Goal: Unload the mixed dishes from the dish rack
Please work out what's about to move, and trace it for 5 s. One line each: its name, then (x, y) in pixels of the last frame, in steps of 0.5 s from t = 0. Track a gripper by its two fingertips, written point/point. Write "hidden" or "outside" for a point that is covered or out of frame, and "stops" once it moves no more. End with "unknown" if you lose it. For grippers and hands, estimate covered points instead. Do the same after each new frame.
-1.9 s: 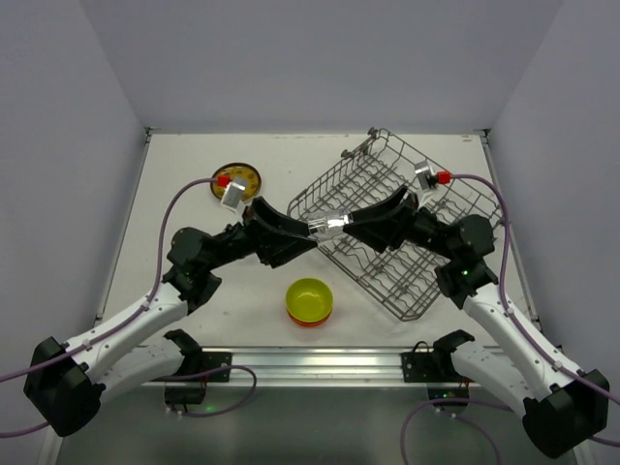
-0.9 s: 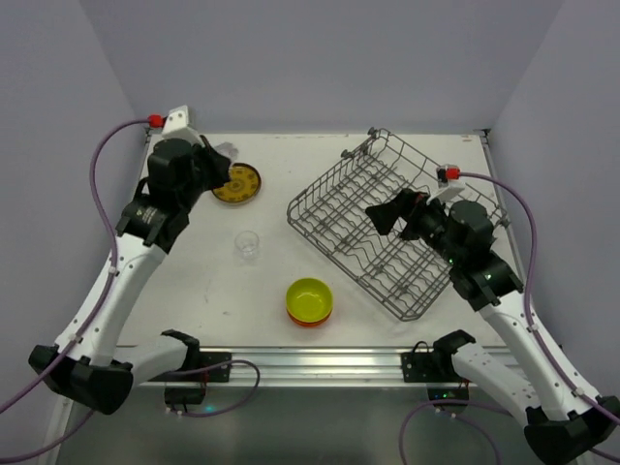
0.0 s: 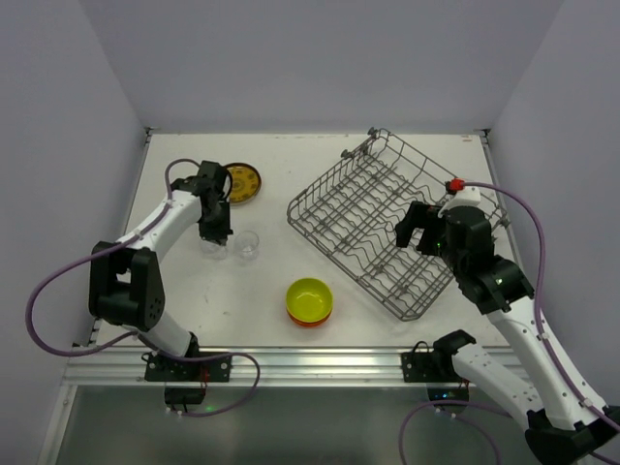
clear glass tumbler: hidden hidden hidden (449, 247) (449, 247) (449, 247) (449, 247) (449, 246) (449, 236) (386, 208) (325, 218)
robot's left gripper: (224, 243)/(224, 243) (222, 245)/(226, 245) (198, 215)/(233, 211) (184, 223)/(219, 221) (197, 225)/(232, 226) (196, 225)/(232, 226) (197, 225)/(232, 226) (197, 225)/(232, 226) (197, 225)/(232, 226) (254, 219)/(275, 230) (304, 229)/(306, 243)
robot's right gripper: (398, 225)/(434, 229) (398, 226)/(434, 229) (398, 225)/(434, 230) (433, 221)/(465, 238) (443, 224)/(472, 242) (441, 228)/(467, 245) (445, 234)/(465, 246) (449, 233)/(464, 242) (452, 223)/(466, 233) (387, 204)/(396, 207) (340, 214)/(339, 209)

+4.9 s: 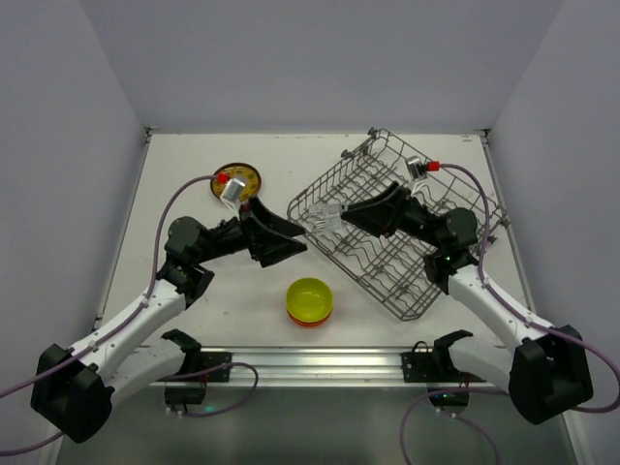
clear glass tumbler: (326, 217) (316, 226) (252, 230) (187, 234) (185, 248) (185, 251) (185, 251) hidden hidden hidden hidden
robot's left gripper: (304, 230)/(306, 245) (309, 236)/(309, 236) (217, 169)/(217, 169) (191, 234)/(191, 234) (194, 248)/(196, 247) (183, 243)/(202, 238) (172, 210)/(206, 200) (209, 226)/(240, 230) (215, 228)/(245, 232) stops
robot's right gripper: (342, 214)/(342, 209) (332, 220)/(329, 215) (363, 186)/(385, 192) (388, 215)/(420, 218) (388, 219)/(419, 222) (387, 221)/(418, 224) (402, 215)/(435, 224) (444, 202)/(475, 222) (456, 209)/(483, 229) (461, 214)/(481, 229) (464, 216)/(478, 226)

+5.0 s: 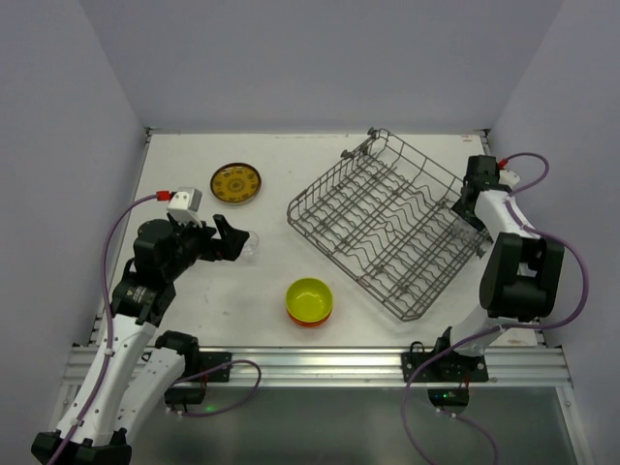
clear glass tumbler: (466, 229) (459, 221) (440, 202) (345, 200) (328, 210) (296, 181) (238, 170) (192, 216) (193, 220) (198, 221) (198, 222)
robot's left gripper: (217, 229)/(247, 233) (217, 229)/(247, 233) (231, 229)/(258, 237) (300, 234)/(304, 247) (313, 216)/(313, 229) (320, 211)/(320, 211) (171, 176)/(171, 176) (196, 219)/(197, 219) (202, 220)/(202, 219) (208, 218)/(209, 218) (207, 221)/(210, 220)
robot's right gripper: (465, 216)/(478, 226) (465, 215)/(478, 226) (447, 191)/(459, 202) (357, 192)/(360, 195) (345, 200)/(344, 200) (340, 204)/(338, 201) (383, 196)/(409, 205) (381, 217)/(410, 222) stops

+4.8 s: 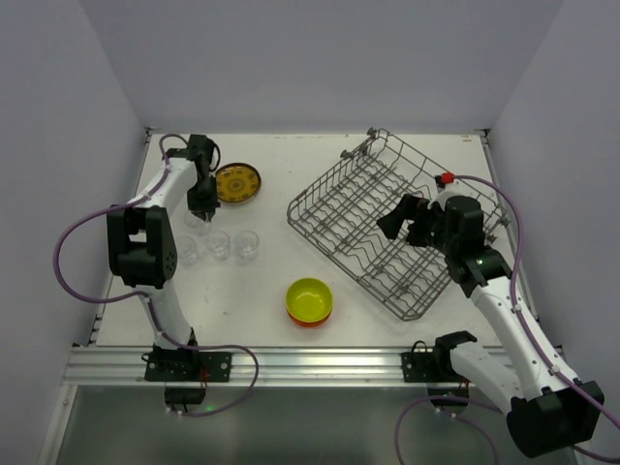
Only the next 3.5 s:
robot's left gripper: (207, 220)/(209, 220) (201, 220)/(214, 219) (155, 175)/(196, 166) (114, 212)/(159, 197) (124, 244)/(167, 234) (127, 243)/(171, 236) (131, 243)/(174, 236) (133, 240)/(175, 233)
robot's right gripper: (379, 221)/(408, 225) (379, 221)/(408, 226) (397, 218)/(429, 225) (446, 218)/(485, 225) (464, 248)/(508, 252) (469, 257)/(514, 260) (469, 254)/(512, 259) (463, 250)/(505, 255)

